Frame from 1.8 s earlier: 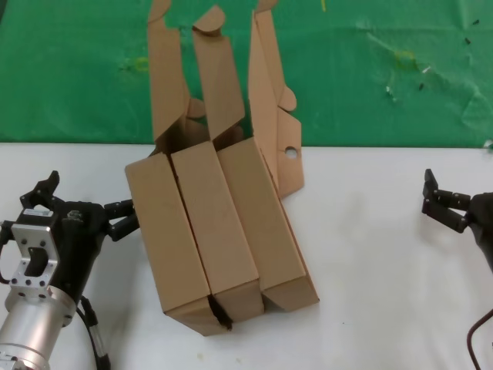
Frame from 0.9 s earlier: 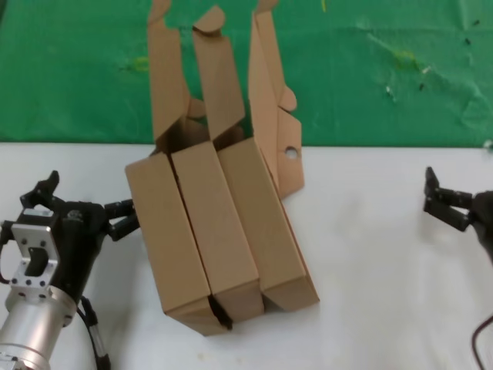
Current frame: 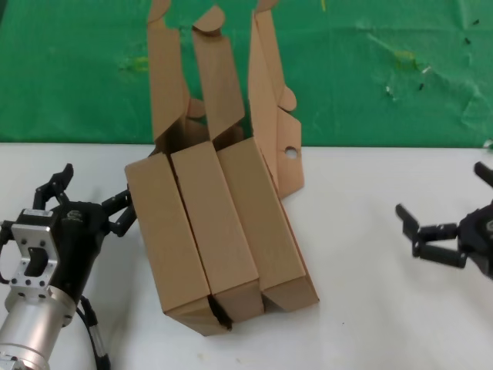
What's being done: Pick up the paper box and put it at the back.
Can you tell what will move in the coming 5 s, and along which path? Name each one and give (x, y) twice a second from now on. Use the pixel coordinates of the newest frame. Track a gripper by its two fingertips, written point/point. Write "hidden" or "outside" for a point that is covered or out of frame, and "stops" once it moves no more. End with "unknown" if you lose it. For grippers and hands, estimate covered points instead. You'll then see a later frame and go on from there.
brown cardboard box with open lid: (268, 183) (268, 183) (268, 183) (268, 183) (268, 184) (268, 185) (282, 183) (315, 172) (379, 148) (413, 120) (416, 94)
left gripper: (70, 164)/(137, 170) (86, 162)/(123, 165) (99, 161)/(110, 162) stops
right gripper: (398, 206)/(477, 164) (373, 267)/(431, 201) (348, 319)/(387, 233) (328, 335)/(354, 244) (309, 330)/(329, 262) (289, 320)/(306, 281) (285, 304)/(296, 290) (313, 284)/(320, 279) (371, 244)/(378, 239) (400, 202)/(405, 198) (401, 169)/(405, 165)

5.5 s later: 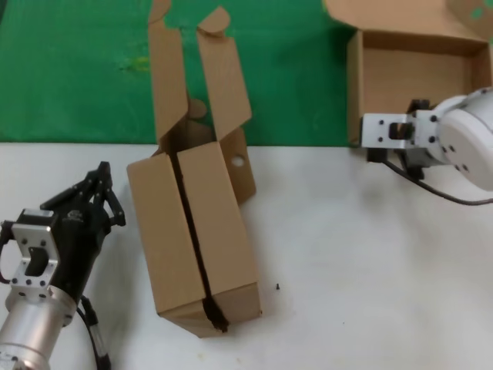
brown cardboard box with open lid: (420, 67) (409, 70) stops
left gripper: (102, 162)/(107, 162) (102, 162)/(107, 162) (102, 162)/(107, 162) (102, 162)/(107, 162) (102, 162)/(107, 162) (94, 161)/(115, 163) (83, 162)/(125, 165) (67, 166)/(139, 171) (58, 170)/(147, 176) stops
right gripper: (403, 136)/(404, 132) (393, 138)/(394, 133) (389, 143)/(394, 124) (363, 144)/(392, 85) (336, 85)/(387, 12) (336, 89)/(400, 19) (338, 94)/(413, 29) (353, 106)/(434, 55) (379, 124)/(464, 90) (408, 150)/(487, 130) (428, 172)/(491, 158)

